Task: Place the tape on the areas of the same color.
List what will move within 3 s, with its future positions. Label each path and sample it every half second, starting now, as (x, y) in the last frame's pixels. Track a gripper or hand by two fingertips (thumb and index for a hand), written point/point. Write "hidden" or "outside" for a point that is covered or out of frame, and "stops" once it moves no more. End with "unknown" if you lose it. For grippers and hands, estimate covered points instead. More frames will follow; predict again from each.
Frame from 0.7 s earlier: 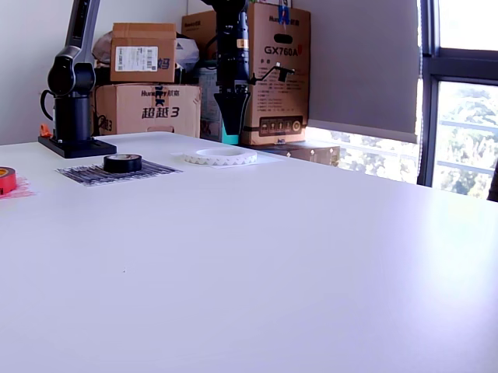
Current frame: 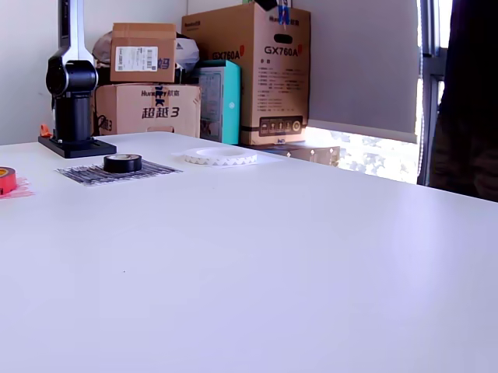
black robot gripper: outside outside outside (137, 32)/(139, 31) (139, 67)/(141, 66) (141, 72)/(143, 70) (141, 72)/(143, 70)
human hand: outside (475, 131)/(486, 134) (496, 133)/(496, 135) outside outside outside (489, 153)/(496, 156)

